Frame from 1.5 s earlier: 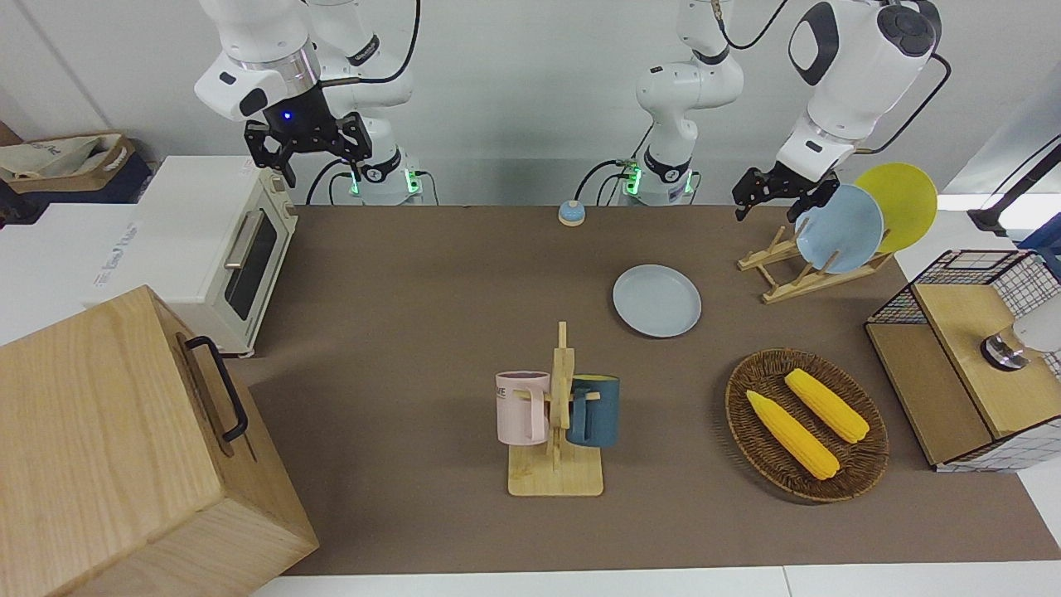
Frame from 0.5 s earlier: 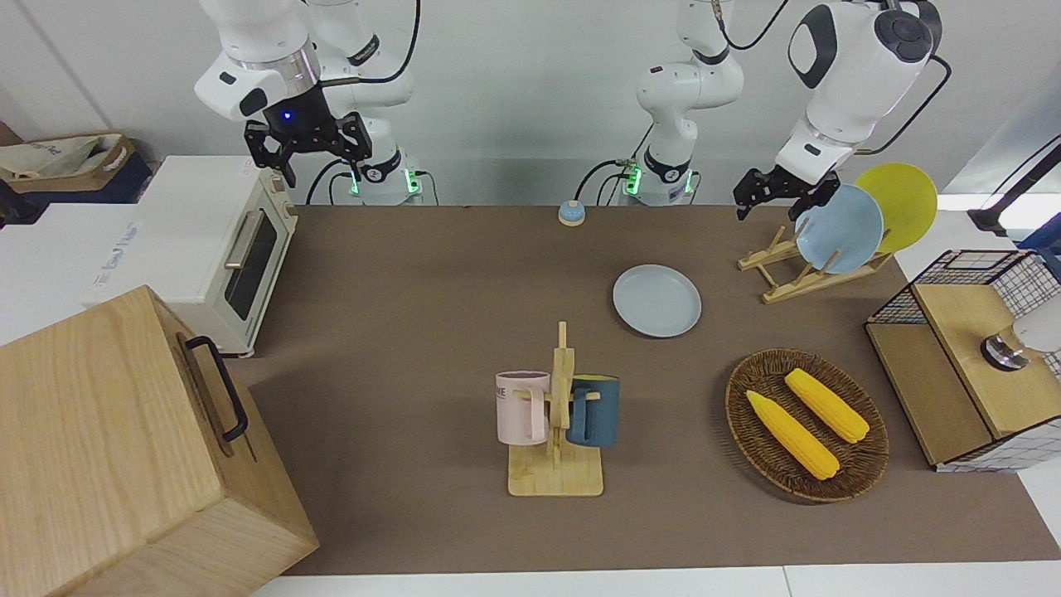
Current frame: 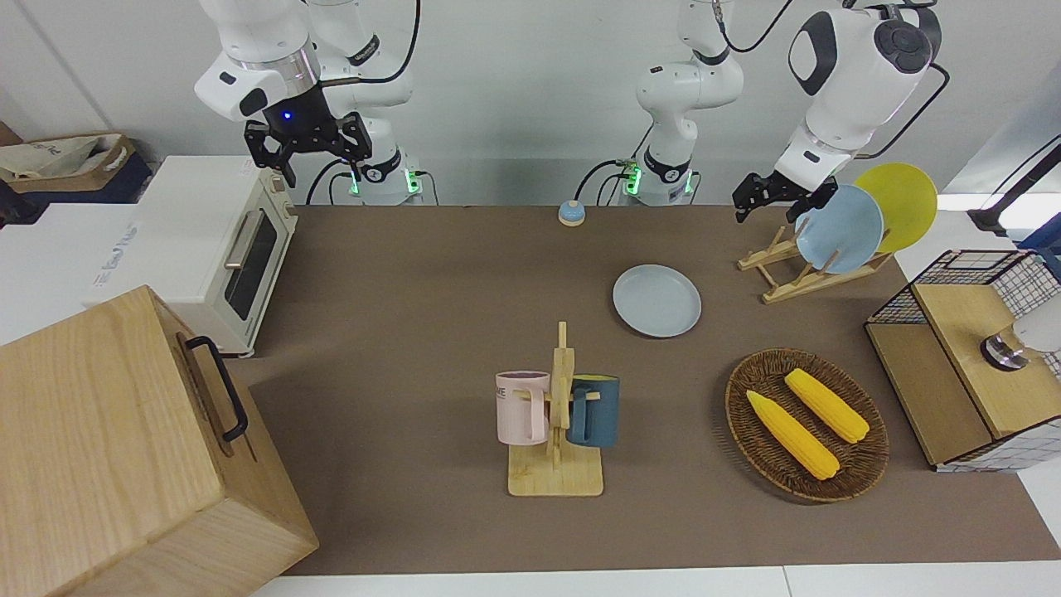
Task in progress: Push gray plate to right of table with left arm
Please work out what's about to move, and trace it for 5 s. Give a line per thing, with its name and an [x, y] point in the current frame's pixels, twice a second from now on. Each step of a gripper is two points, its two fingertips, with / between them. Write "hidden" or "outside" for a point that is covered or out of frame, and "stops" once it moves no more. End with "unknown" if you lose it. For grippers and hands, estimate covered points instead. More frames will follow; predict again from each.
robot's left gripper: [741, 218]/[787, 218] [738, 223]/[783, 222] [731, 239]/[774, 238] [716, 257]/[757, 256] [710, 269]/[749, 268] [698, 279]/[736, 276] [682, 288]/[718, 285] [677, 292]/[710, 289] [685, 294]/[694, 293] stops

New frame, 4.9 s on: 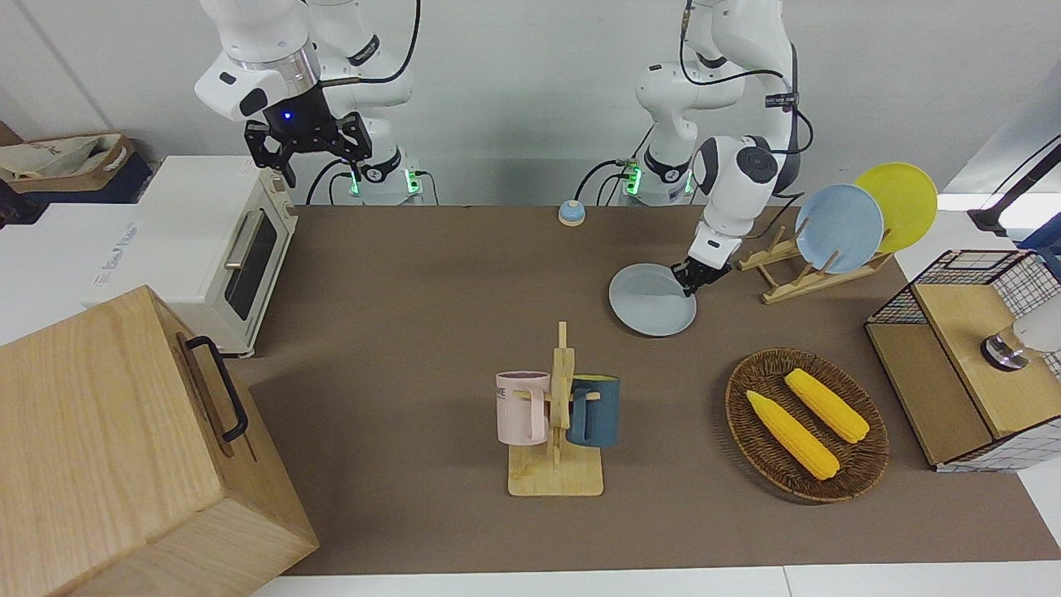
gray plate: [653, 298] [623, 298] [594, 297] [548, 297] [502, 296] [478, 296] [466, 296] [453, 297] stops
robot's left gripper: [688, 294]/[689, 293] [656, 290]/[657, 290] [618, 289]/[620, 289] [578, 288]/[579, 287] [535, 287]/[536, 286] [503, 286]/[504, 286] [498, 287]/[499, 287] [483, 293]/[508, 286] [481, 293]/[518, 282] [508, 277]/[549, 264] [560, 241]/[605, 227]

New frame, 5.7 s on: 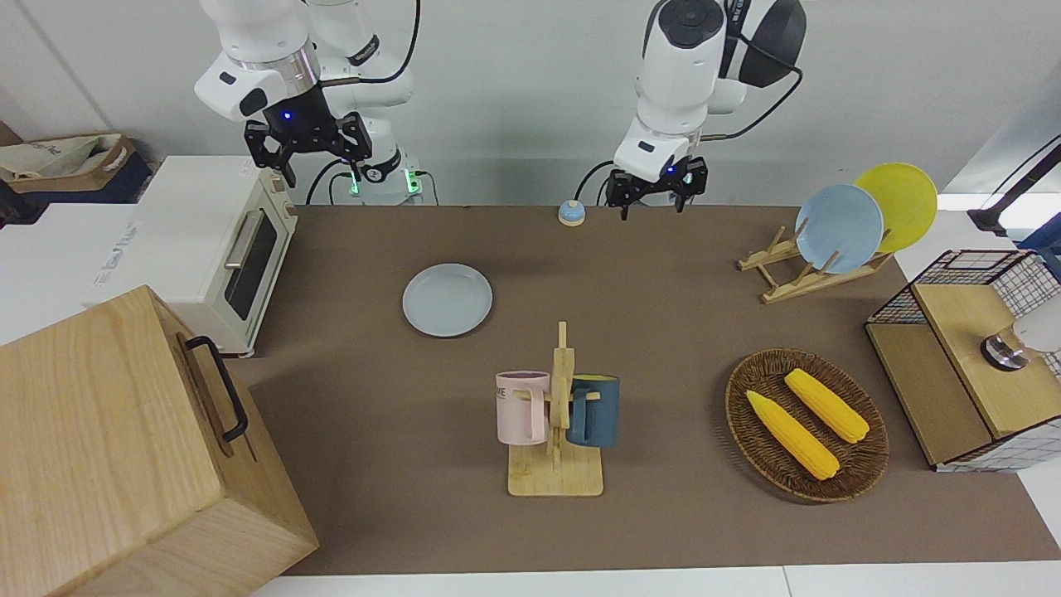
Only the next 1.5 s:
robot's left gripper: [664, 206]/[716, 201] [736, 201]/[790, 202] [766, 210]/[819, 212] [750, 223]/[800, 224]

